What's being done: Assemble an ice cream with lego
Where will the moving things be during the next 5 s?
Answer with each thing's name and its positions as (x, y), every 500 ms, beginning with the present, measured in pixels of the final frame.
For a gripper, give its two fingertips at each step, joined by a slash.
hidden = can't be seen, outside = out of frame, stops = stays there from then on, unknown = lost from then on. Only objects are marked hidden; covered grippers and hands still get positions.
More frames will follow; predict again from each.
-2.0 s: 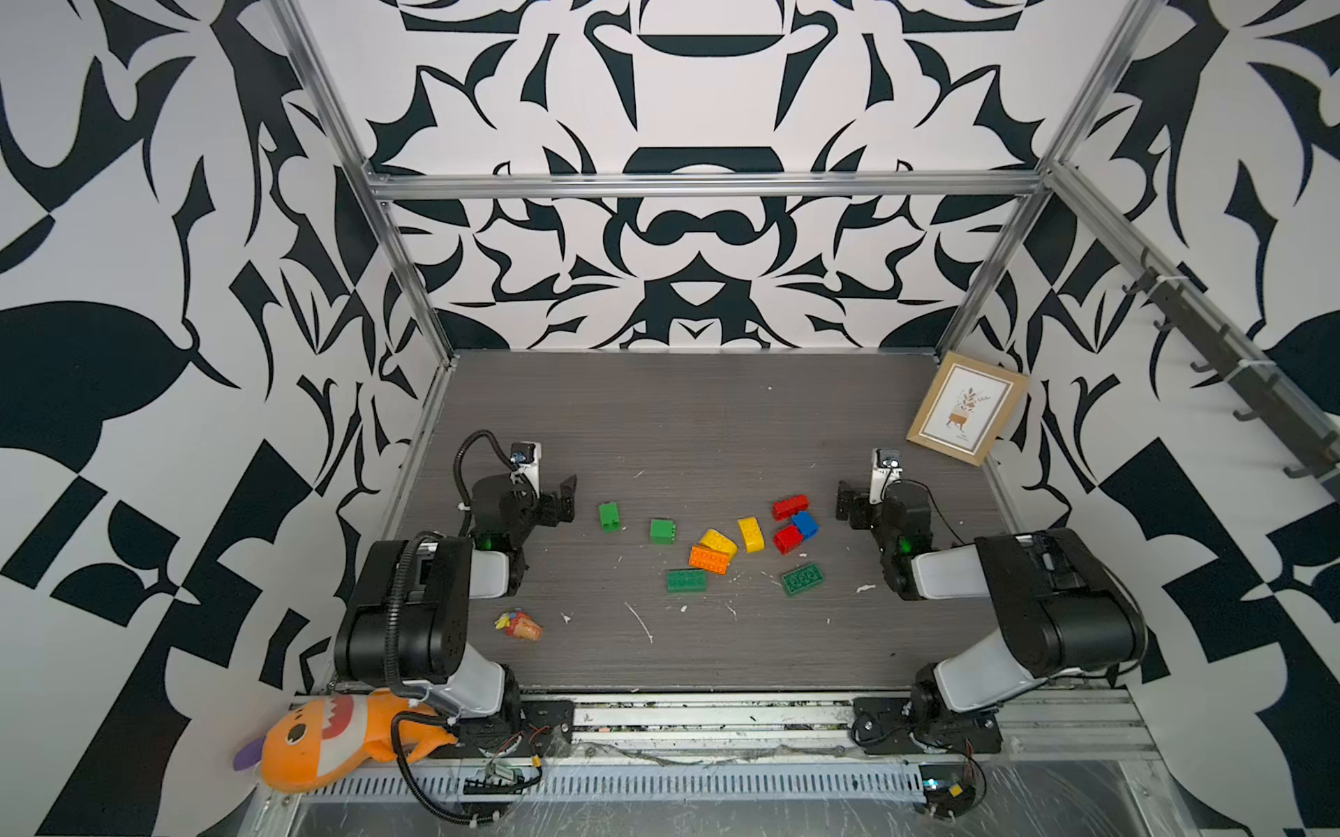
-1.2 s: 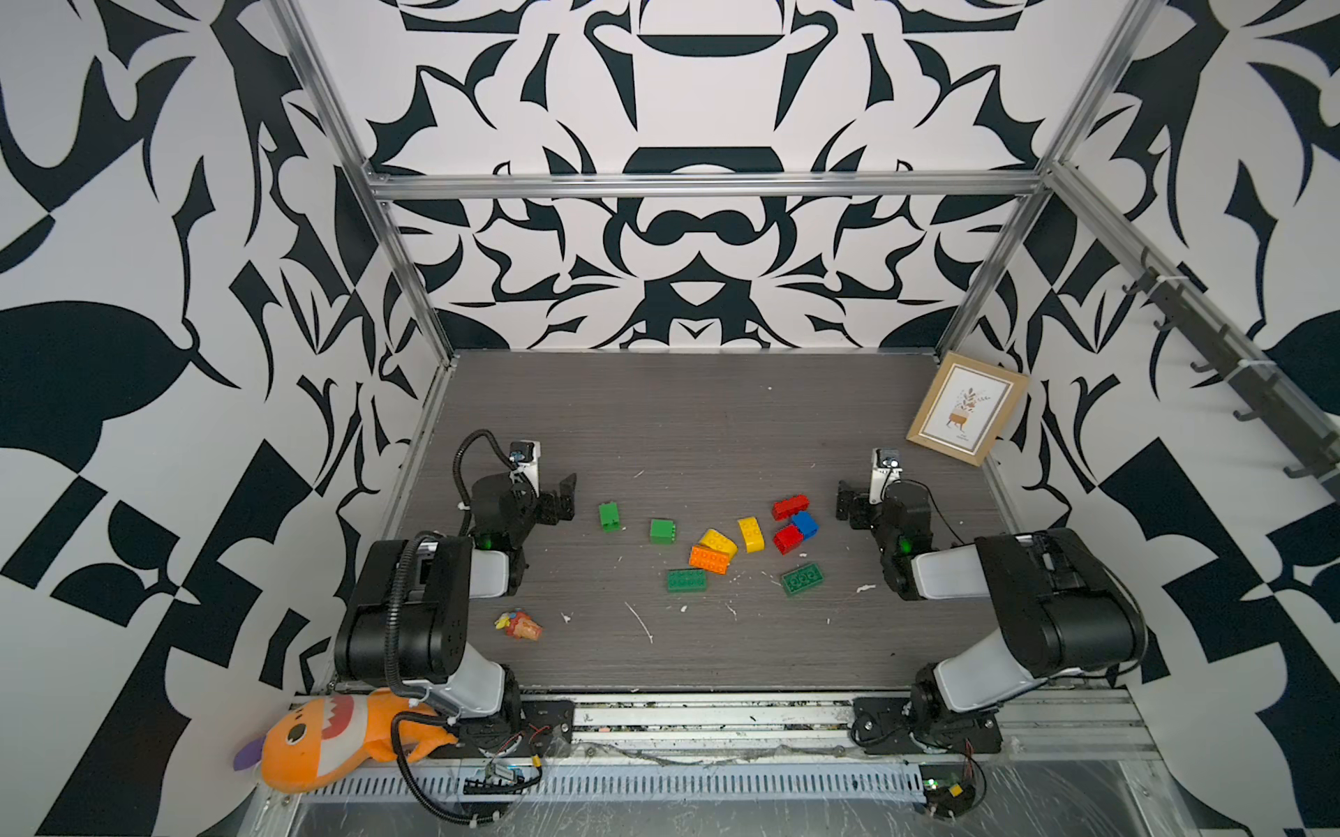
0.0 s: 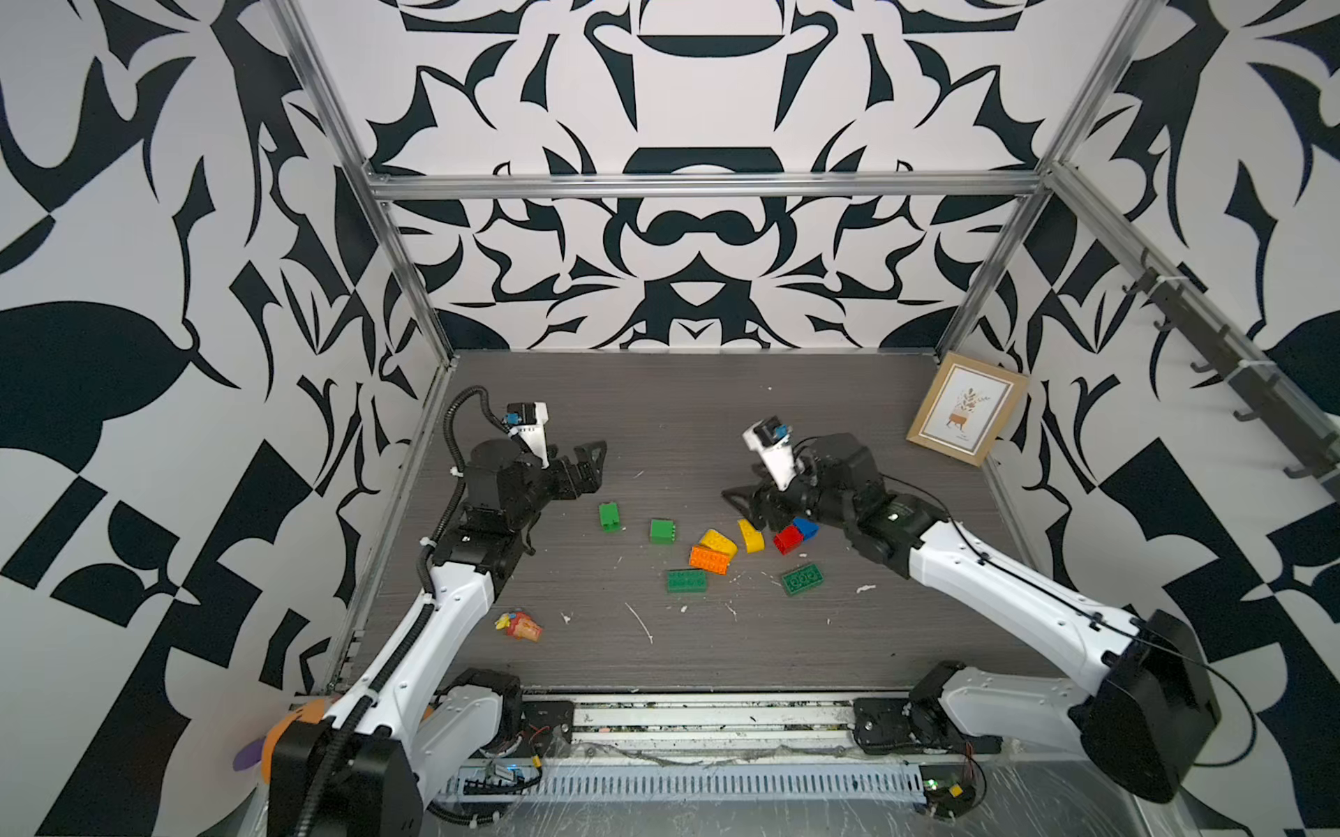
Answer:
small light green square brick: (662, 529) (662, 529) (662, 529) (666, 525) (670, 521) (760, 566) (786, 603) (774, 613) (765, 613) stops
robot's left gripper: (556, 447)/(602, 444) (550, 456)/(593, 447) (561, 465)/(600, 455) (559, 470)/(599, 461) (556, 471)/(596, 462) (555, 480)/(596, 472) (556, 484)/(597, 475) (552, 483)/(595, 475) (551, 483)/(594, 475) (547, 483)/(590, 475) (511, 474)/(563, 464)
robot's right gripper: (727, 492)/(753, 469) (674, 556)/(690, 523) (653, 540)/(664, 510) (658, 544)/(664, 526) (669, 527)/(676, 515) (752, 545)/(765, 536) (775, 613)/(789, 604) (762, 623)/(776, 614) (751, 622)/(770, 610) (726, 576)/(750, 561) (635, 536)/(661, 523)

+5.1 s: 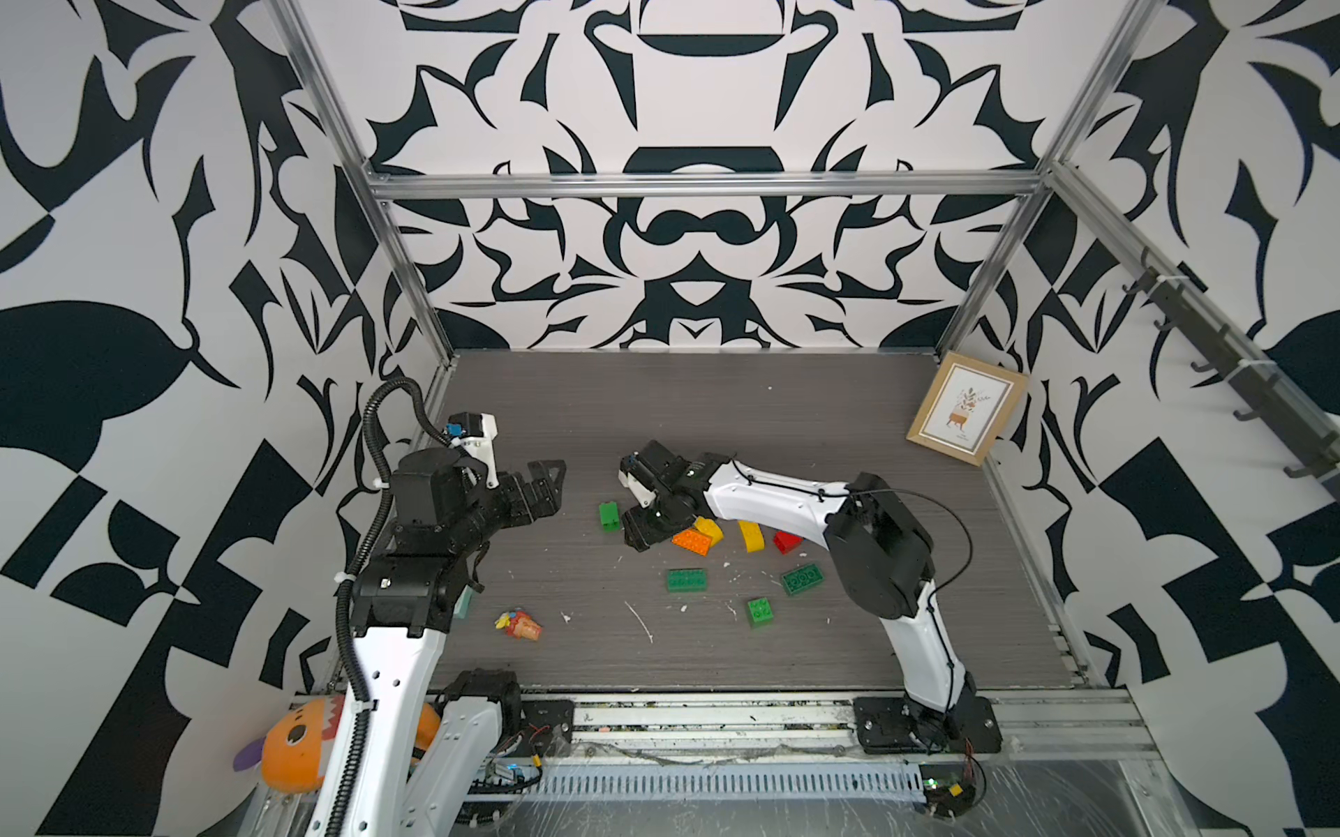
small light green square brick: (609, 515) hidden hidden hidden (619, 522) (593, 547) (588, 552) (593, 556) (595, 557) (595, 557) hidden
robot's left gripper: (509, 476)/(562, 466) (513, 484)/(565, 475) (512, 486)/(565, 478) (510, 487)/(563, 479) (514, 492)/(565, 479) (513, 493)/(563, 479) (508, 490)/(560, 476) (508, 490)/(559, 476) (488, 461)/(542, 448) (480, 470)/(529, 452) (482, 468)/(531, 451)
robot's right gripper: (628, 541)/(654, 528) (593, 526)/(620, 513) (592, 522)/(611, 510) (605, 524)/(617, 515) (608, 543)/(618, 530) (589, 564)/(598, 550) (582, 563)/(591, 549) (597, 575)/(612, 551) (567, 519)/(590, 492) (599, 576)/(621, 547) (584, 570)/(604, 542)

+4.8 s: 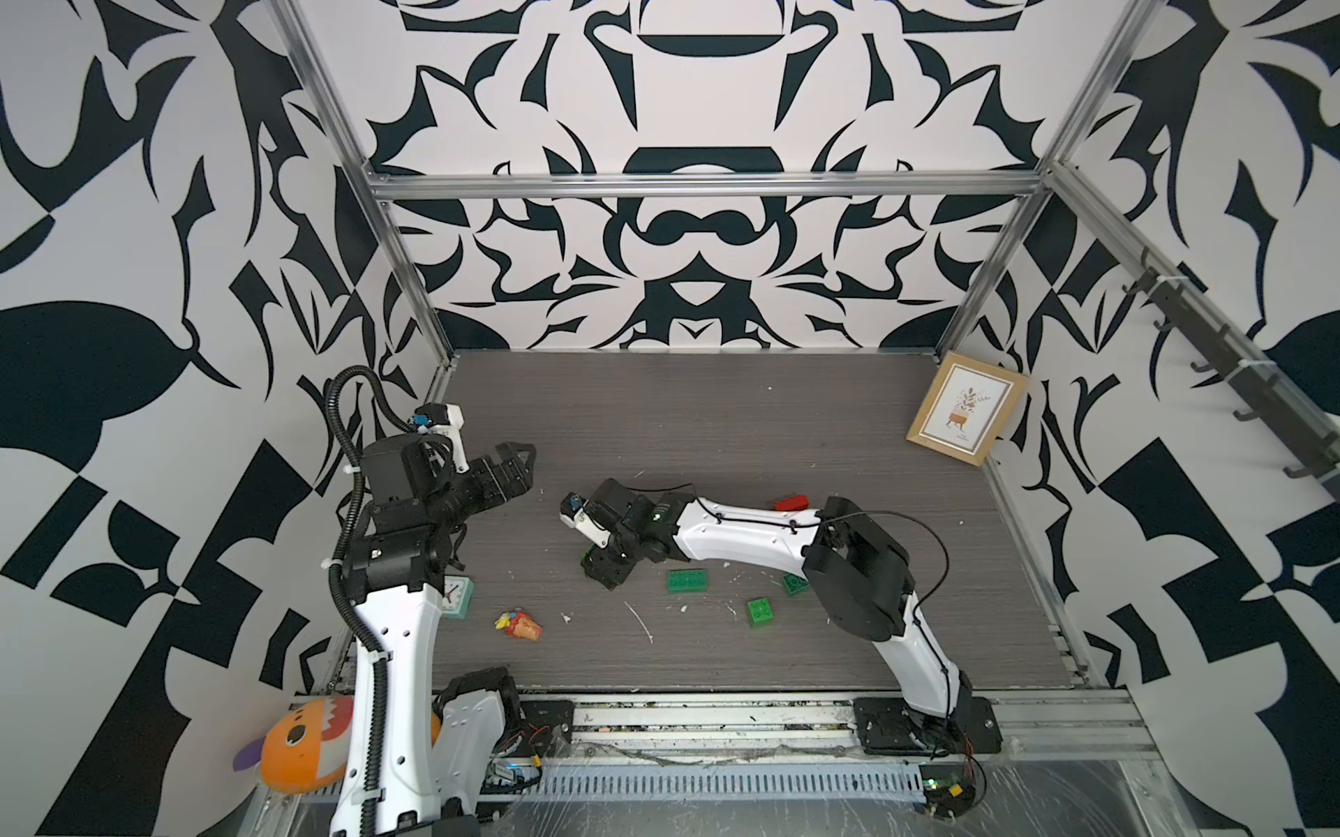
robot's left gripper: (482, 469)/(531, 451) (482, 468)/(532, 451) (511, 471)/(552, 454) (620, 510)/(659, 508) (622, 501)/(661, 512) (615, 493)/(656, 506) stops
robot's right gripper: (588, 574)/(609, 545) (588, 568)/(601, 550) (616, 554)/(627, 541) (754, 552)/(771, 546) (758, 589)/(776, 584) (755, 604)/(773, 600) (752, 605)/(770, 602) stops

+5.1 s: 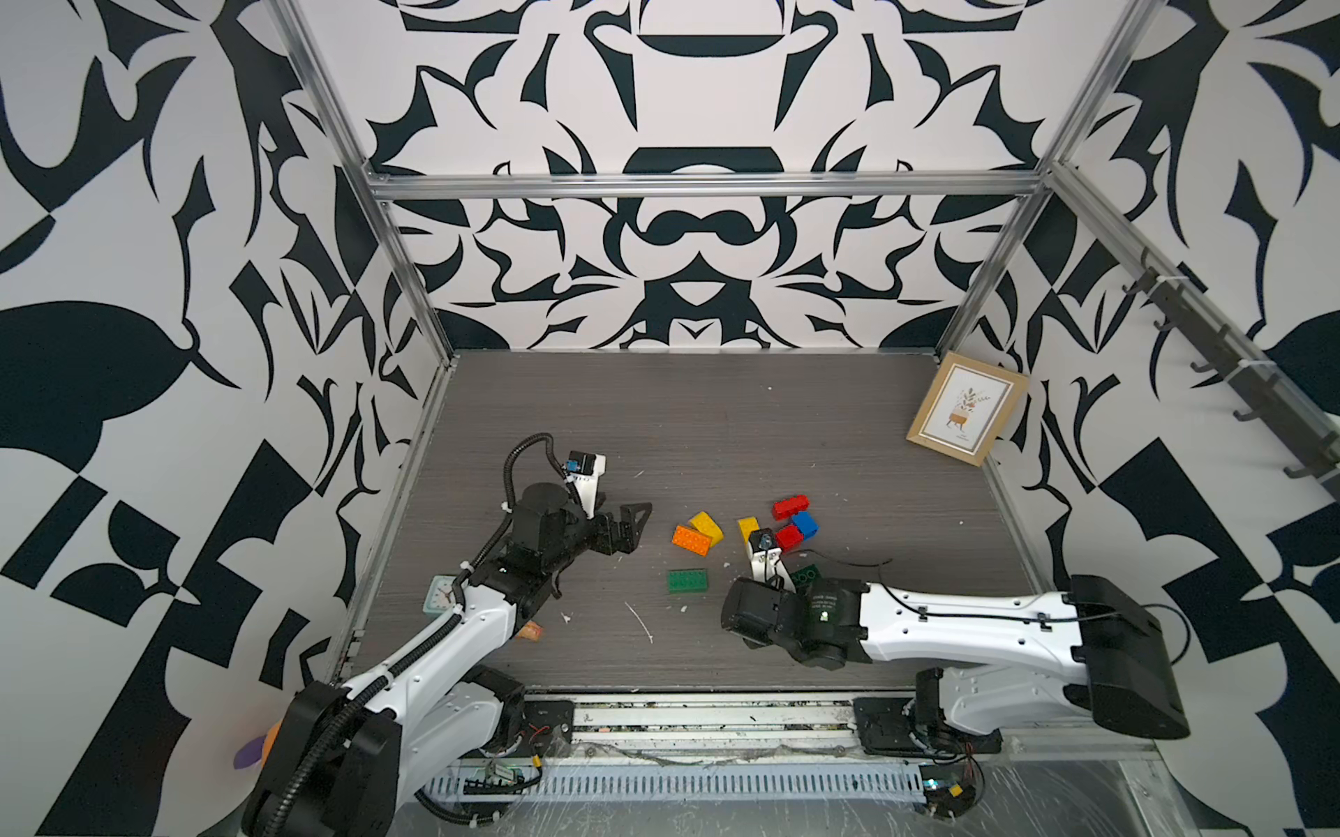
robot's left gripper: (606, 495)/(649, 506) (605, 496)/(648, 507) (604, 495)/(647, 506) (603, 494)/(647, 505) (601, 494)/(646, 505) (601, 493)/(645, 504) (597, 491)/(642, 502) (596, 492)/(642, 502) (580, 490)/(628, 492) (519, 470)/(565, 458) (526, 482)/(571, 471)
robot's right gripper: (743, 607)/(775, 600) (748, 607)/(774, 601) (752, 606)/(770, 602) (755, 612)/(772, 609) (754, 612)/(772, 609) (749, 607)/(766, 603) (737, 589)/(753, 583) (723, 589)/(749, 578) (682, 573)/(708, 544) (671, 594)/(681, 561) (675, 594)/(681, 561)

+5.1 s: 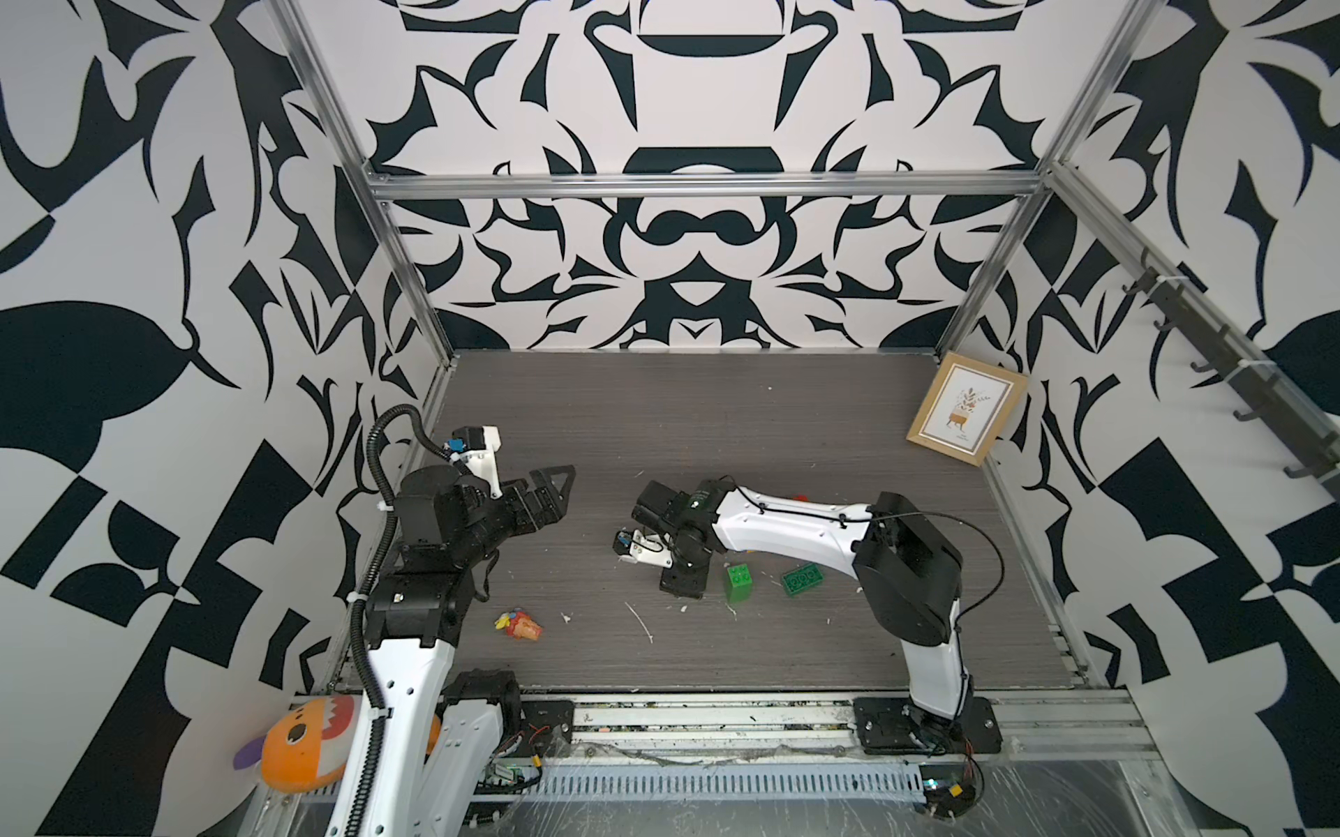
robot's left gripper: (526, 482)/(571, 471) (526, 483)/(571, 471) (527, 485)/(572, 473) (543, 484)/(581, 470) (619, 505)/(654, 511) stops
robot's right gripper: (676, 594)/(682, 562) (682, 597)/(688, 568) (680, 592)/(685, 573) (672, 558)/(681, 544) (736, 551)/(753, 543) (735, 578)/(752, 572) stops

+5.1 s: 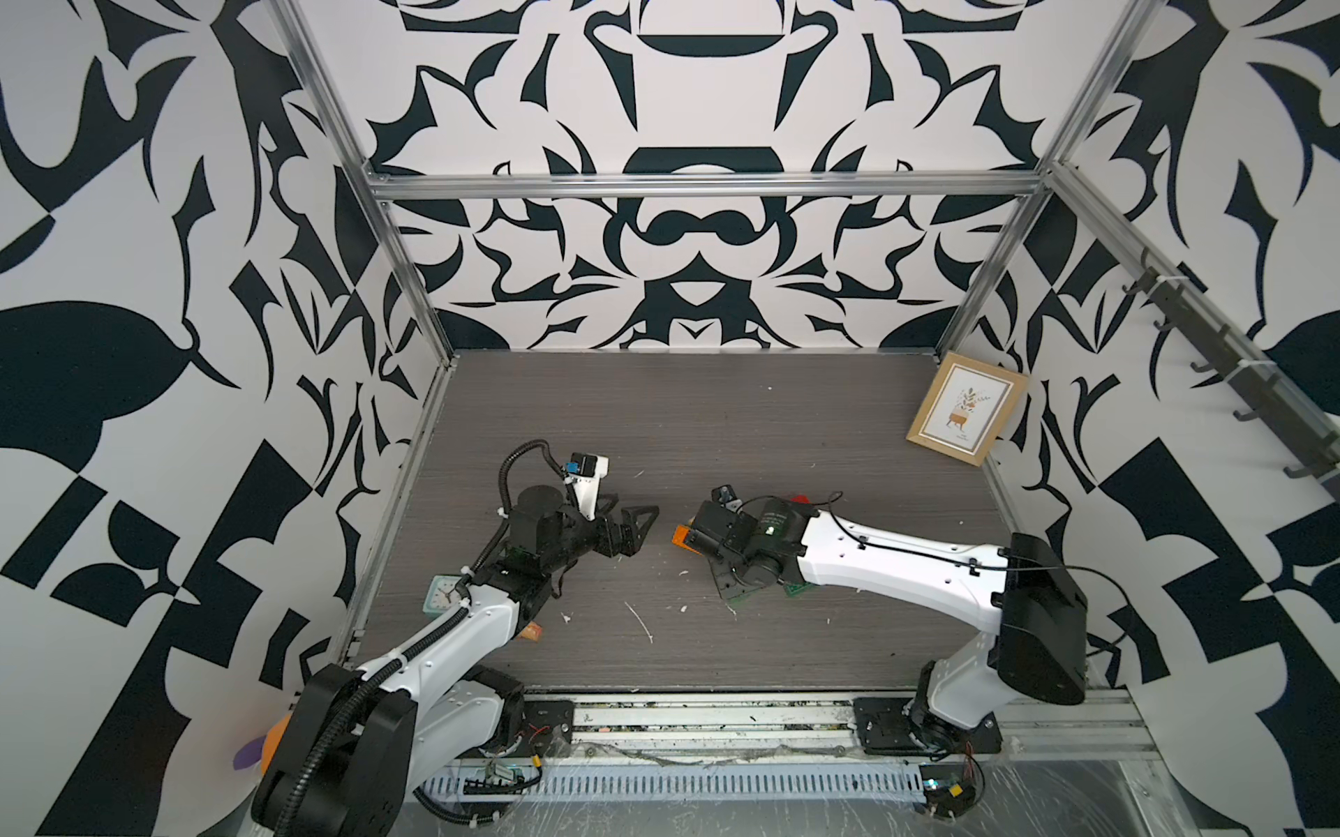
small light green square brick: (737, 586) (737, 586) (737, 586) (735, 586) hidden hidden (699, 580) stops
long dark green brick: (739, 575) (739, 575) (739, 575) (733, 571) hidden hidden (697, 565) stops
robot's right gripper: (730, 574)/(746, 569) (730, 572)/(746, 568) (730, 575)/(746, 569) (724, 568)/(739, 562) (698, 564)/(711, 556) (689, 570)/(703, 560) (681, 558)/(706, 542) (791, 581)/(827, 581) (773, 577)/(811, 581) (764, 566)/(802, 566) (768, 577)/(805, 580)

